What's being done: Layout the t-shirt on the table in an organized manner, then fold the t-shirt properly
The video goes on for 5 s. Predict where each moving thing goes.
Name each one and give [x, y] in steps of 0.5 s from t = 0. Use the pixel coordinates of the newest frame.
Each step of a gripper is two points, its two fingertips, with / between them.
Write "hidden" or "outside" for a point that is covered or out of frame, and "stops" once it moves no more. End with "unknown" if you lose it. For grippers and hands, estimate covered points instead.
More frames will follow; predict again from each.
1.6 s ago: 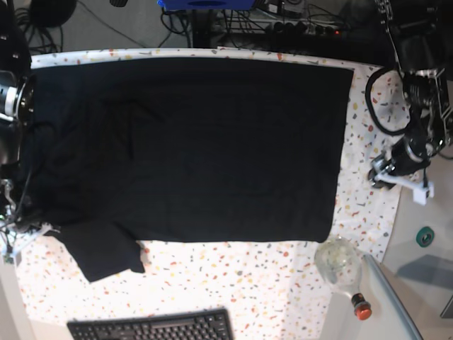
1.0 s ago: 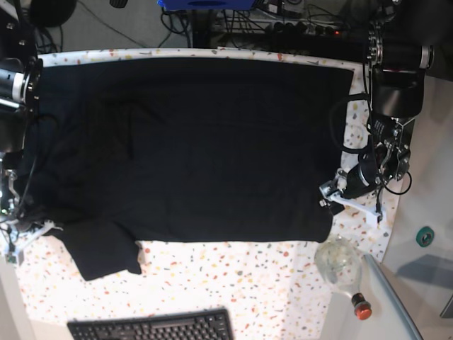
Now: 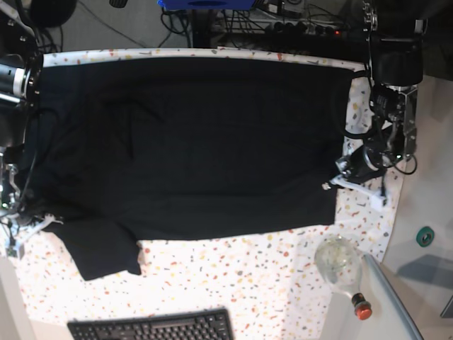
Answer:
black t-shirt: [176, 152] [176, 151] [175, 149] [175, 147] [175, 147] [175, 149] [177, 154] [177, 153] [176, 152] [174, 134] [175, 121]
robot's left gripper: [338, 182]/[337, 183] [334, 160]/[333, 160] [378, 173]/[358, 189] [358, 191]/[337, 203] [342, 196]/[322, 204] [327, 200]/[326, 201] [328, 241]/[326, 241] [327, 229]/[325, 229] [334, 217]/[332, 218] [346, 187]/[344, 187] [350, 174]/[348, 174]
robot's right gripper: [35, 232]/[34, 232] [36, 232]/[35, 232] [36, 232]/[35, 232] [36, 232]/[35, 232] [36, 232]/[35, 232] [36, 233]/[35, 233] [34, 242]/[33, 242] [33, 226]/[32, 226] [38, 234]/[37, 233] [33, 204]/[32, 204] [23, 169]/[22, 169]

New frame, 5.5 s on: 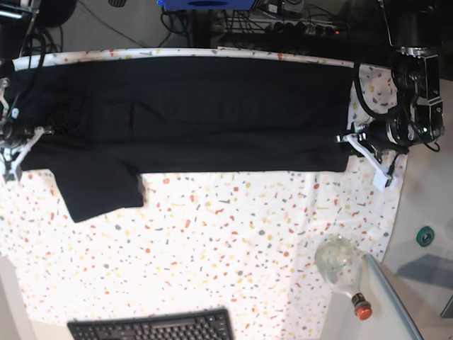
robot's left gripper: [346, 149]/[345, 149] [339, 141]/[338, 141] [373, 168]/[364, 169] [329, 117]/[329, 117] [329, 136]/[329, 136] [387, 125]/[387, 125] [395, 122]/[395, 122] [398, 120]/[398, 120] [403, 128]/[403, 128] stops
robot's right gripper: [30, 149]/[29, 149] [26, 150]/[17, 149] [6, 172]/[4, 172] [19, 161]/[19, 161] [9, 216]/[9, 215] [75, 219]/[54, 215] [76, 208]/[75, 208] [73, 186]/[73, 186] [87, 123]/[87, 123] [89, 122]/[75, 121] [72, 158]/[72, 157]

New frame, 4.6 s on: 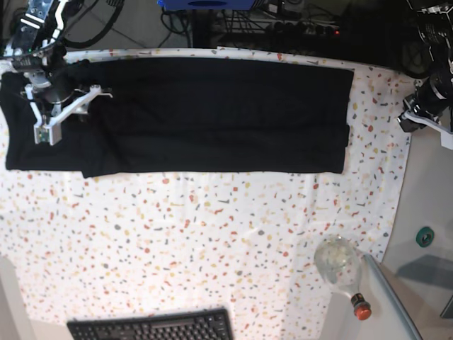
black t-shirt: [176, 116] [176, 116] [176, 116] [176, 116] [176, 116] [175, 117] [174, 117] [174, 117] [174, 117] [187, 117] [207, 121]
robot's left gripper: [404, 128]/[404, 128] [405, 129]/[405, 129] [406, 130]/[406, 131] [406, 131]/[406, 131] [406, 131]/[406, 131] [408, 117]/[400, 118] [371, 128]/[357, 127] [369, 126]/[342, 129] [334, 145]/[308, 147] [321, 136]/[319, 136] [364, 147]/[362, 147]
robot's right gripper: [86, 124]/[71, 122] [70, 149]/[69, 149] [73, 98]/[72, 98] [75, 117]/[75, 117] [63, 177]/[63, 177] [81, 162]/[81, 161] [57, 164]/[57, 164] stops

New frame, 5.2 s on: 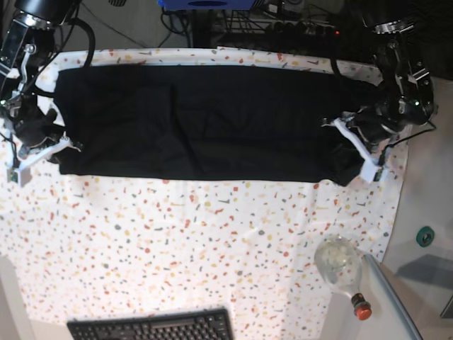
black t-shirt: [212, 124] [193, 123] [183, 123] stops
robot's left gripper: [329, 149]/[327, 149] [251, 145]/[249, 145] [233, 148]/[231, 148] [232, 147]/[230, 147] [232, 147]/[230, 147] [224, 145]/[207, 139] [206, 162]/[184, 156] [221, 191]/[200, 186] [404, 125]/[404, 125] [430, 93]/[430, 93] [430, 91]/[430, 91]
robot's right gripper: [57, 163]/[57, 163] [55, 157]/[55, 157] [56, 158]/[55, 158] [56, 158]/[55, 158] [56, 162]/[55, 162] [56, 162]/[56, 162] [56, 162]/[56, 162] [55, 161]/[55, 161] [101, 175]/[101, 175] [186, 171]/[162, 179] [196, 174]/[170, 180]

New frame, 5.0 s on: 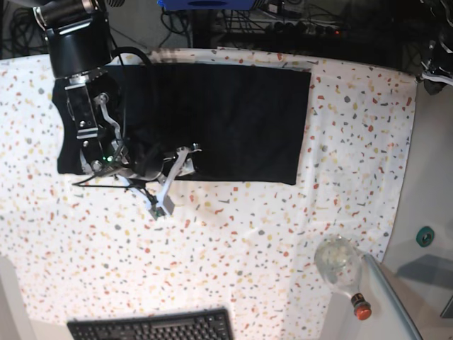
black t-shirt: [180, 123] [180, 123] [180, 123] [180, 123] [180, 123] [180, 123] [181, 123] [181, 123] [174, 125] [161, 128] [167, 130]
robot's left gripper: [430, 91]/[430, 91] [429, 91]/[429, 91] [423, 83]/[423, 83] [423, 84]/[423, 84] [399, 103]/[399, 103] [359, 129]/[359, 129] [336, 132]/[336, 132] [314, 138]/[313, 138] [290, 140]/[289, 140] [250, 139]/[249, 139] [227, 137]/[227, 137]
robot's right gripper: [196, 174]/[170, 180] [211, 172]/[193, 177] [201, 181]/[200, 181] [204, 187]/[186, 191] [53, 172]/[42, 162] [54, 142]/[44, 133] [83, 138]/[71, 133] [96, 138]/[85, 135] [87, 132]/[86, 132] [82, 151]/[80, 151] [151, 154]/[149, 154]

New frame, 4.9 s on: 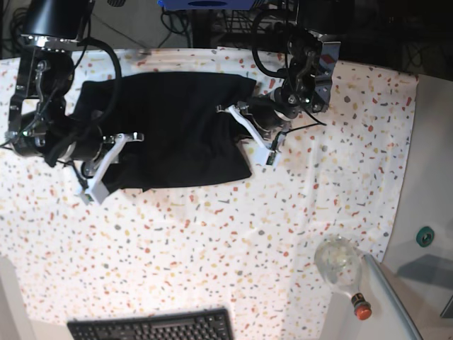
black t-shirt: [165, 130] [176, 130] [180, 131] [184, 132] [186, 132] [186, 132] [186, 132] [186, 132] [186, 132] [185, 132] [193, 130]
robot's left gripper: [226, 138]/[226, 137] [229, 138]/[229, 138] [232, 139]/[232, 139] [235, 145]/[234, 145] [252, 140]/[252, 140] [328, 141]/[328, 141] [396, 130]/[396, 130] [403, 113]/[402, 113] [402, 116]/[402, 116] [401, 111]/[401, 111] [399, 111]/[399, 111]
robot's right gripper: [137, 157]/[135, 157] [171, 161]/[169, 161] [177, 165]/[175, 165] [189, 153]/[187, 153] [196, 158]/[194, 158] [212, 157]/[188, 158] [264, 163]/[239, 173] [127, 160]/[127, 160] [199, 132]/[199, 132] [185, 176]/[185, 176] [227, 168]/[227, 168]

